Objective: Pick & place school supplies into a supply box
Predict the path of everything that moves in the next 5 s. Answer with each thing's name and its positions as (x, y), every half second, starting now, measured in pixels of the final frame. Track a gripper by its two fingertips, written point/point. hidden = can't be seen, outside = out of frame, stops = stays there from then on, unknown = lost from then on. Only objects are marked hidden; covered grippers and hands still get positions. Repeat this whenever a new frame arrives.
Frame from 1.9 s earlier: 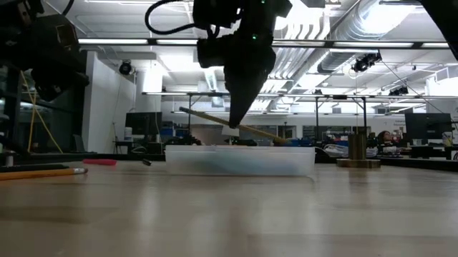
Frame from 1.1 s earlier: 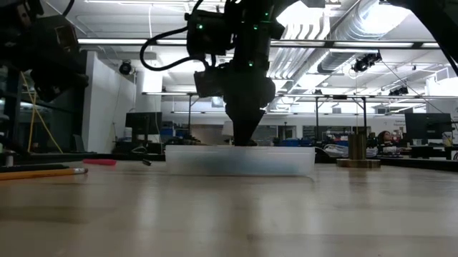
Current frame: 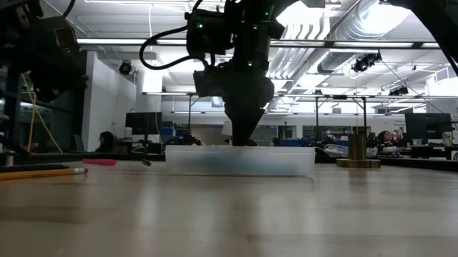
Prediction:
robot's left gripper: (87, 90)/(84, 76) (87, 89)/(84, 76) (86, 90)/(82, 77) (85, 92)/(81, 79) (85, 92)/(81, 79) (85, 92)/(81, 79) (88, 92)/(85, 80) (97, 98)/(96, 86) (98, 104)/(100, 94) (76, 110)/(81, 100) (46, 113)/(53, 103)
robot's right gripper: (237, 154)/(236, 154) (236, 134)/(236, 133) (230, 99)/(230, 99) (236, 72)/(237, 72) (251, 42)/(253, 43) (273, 15)/(274, 18) (297, 1)/(299, 4) (316, 7)/(318, 12) (332, 16)/(334, 22) (343, 31)/(344, 36) (352, 50)/(352, 57)

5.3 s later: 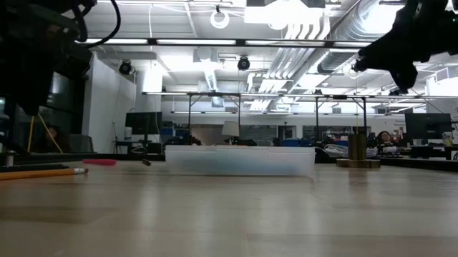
long black pen: (27, 168) (27, 168) (27, 168) (27, 168) (27, 168) (27, 168) (28, 168) (25, 168) (30, 145) (55, 91) (81, 65)
robot's left gripper: (34, 115)/(44, 105) (21, 129)/(33, 124) (21, 146)/(33, 143) (32, 148)/(44, 146) (20, 169)/(31, 170) (13, 179)/(25, 181) (11, 179)/(20, 181) (13, 180)/(14, 180) (12, 149)/(12, 149) (62, 90)/(62, 90) (89, 66)/(89, 66)
robot's right gripper: (357, 56)/(356, 63) (361, 63)/(360, 71) (365, 62)/(362, 70) (364, 64)/(362, 72) (365, 65)/(363, 73) (365, 65)/(363, 73) (365, 66)/(363, 73) (365, 66)/(363, 73) (365, 67)/(363, 75) stops

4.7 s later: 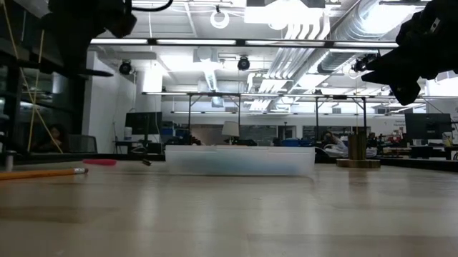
long black pen: (64, 69) (91, 62) (123, 53) (172, 38) (209, 38) (220, 44) (224, 66) (223, 100) (228, 110) (233, 120) (245, 136)
robot's left gripper: (74, 73)/(74, 73) (103, 65)/(103, 65) (140, 55)/(140, 55) (187, 29)/(187, 29) (221, 34)/(221, 34) (231, 41)/(231, 41) (229, 61)/(229, 61) (232, 98)/(232, 98) (237, 108)/(237, 108) (240, 108)/(240, 108) (249, 133)/(249, 133)
robot's right gripper: (366, 70)/(363, 77) (366, 70)/(363, 77) (366, 69)/(363, 77) (366, 69)/(363, 77) (365, 72)/(363, 80) (365, 75)/(363, 82) (365, 76)/(363, 83) (364, 79)/(363, 86) stops

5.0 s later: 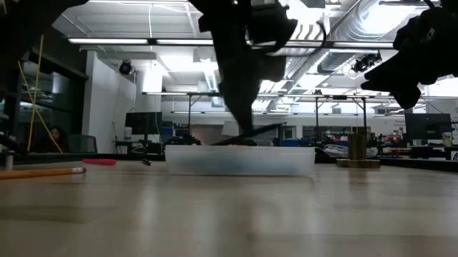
long black pen: (245, 136) (240, 148) stops
robot's left gripper: (249, 133)/(249, 133) (244, 148)/(244, 148) (242, 148)/(242, 148) (242, 148)/(243, 148) (244, 148)/(244, 147) (256, 127)/(258, 125) (243, 86)/(244, 83) (225, 64)/(226, 60) (222, 60)/(225, 56) (212, 55)/(218, 52) (192, 63)/(198, 61)

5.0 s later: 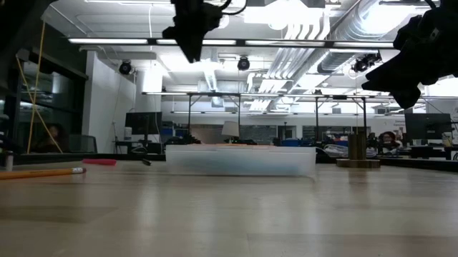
robot's left gripper: (192, 63)/(198, 61) (154, 71)/(161, 71) (130, 71)/(137, 72) (131, 77)/(139, 77) (134, 93)/(143, 92) (132, 116)/(141, 115) (141, 125)/(150, 124) (144, 136)/(154, 135) (142, 149)/(152, 149) (141, 154)/(152, 153) (138, 164)/(149, 163)

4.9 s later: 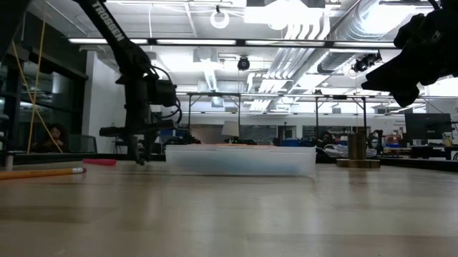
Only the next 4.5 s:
small dark pen: (142, 162) (140, 162) (139, 162) (139, 162) (147, 157) (152, 141) (157, 113) (163, 83) (169, 68) (179, 62)
robot's left gripper: (139, 163)/(149, 162) (138, 164)/(148, 163) (141, 164)/(142, 164) (141, 164)/(143, 164) (151, 157)/(152, 157) (153, 144)/(154, 144) (161, 109)/(163, 109) (165, 76)/(167, 75) (167, 70)/(168, 70) (178, 64)/(179, 63)

